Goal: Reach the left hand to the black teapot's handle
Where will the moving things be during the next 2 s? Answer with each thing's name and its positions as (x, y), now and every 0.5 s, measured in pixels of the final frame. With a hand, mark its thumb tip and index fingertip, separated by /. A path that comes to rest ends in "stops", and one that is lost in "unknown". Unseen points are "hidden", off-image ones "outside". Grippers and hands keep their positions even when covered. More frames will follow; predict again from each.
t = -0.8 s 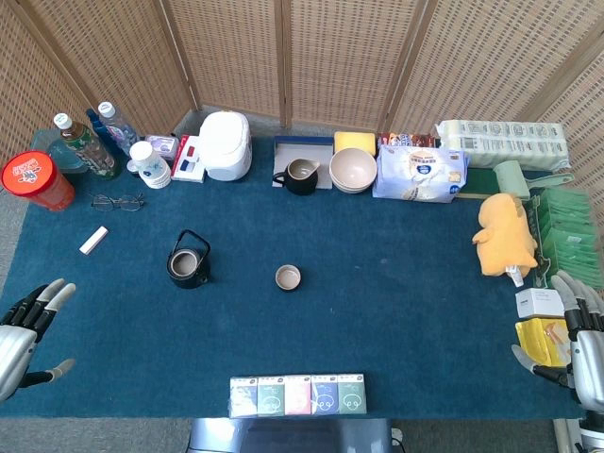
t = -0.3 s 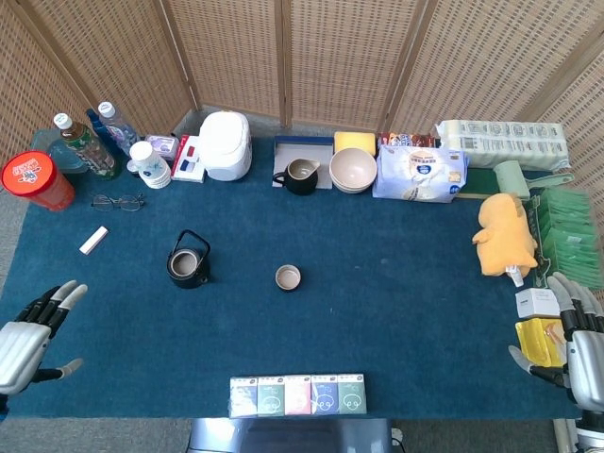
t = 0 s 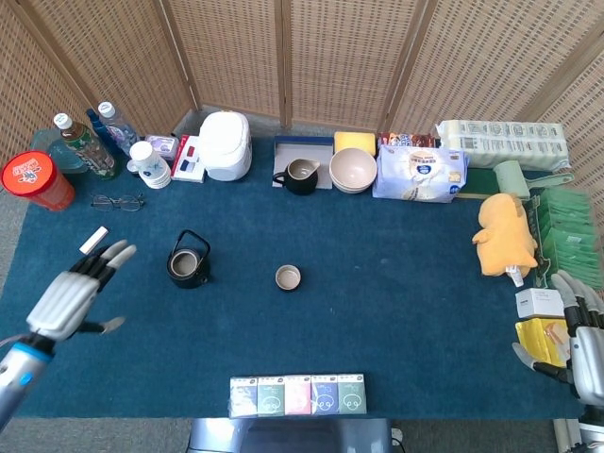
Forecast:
left robot hand: (124, 320)/(135, 247) (175, 271)/(196, 205) (185, 261)/(210, 200) (193, 255)/(219, 204) (197, 258)/(208, 235)
right robot hand: (514, 344)/(554, 276) (522, 339)/(563, 272) stops

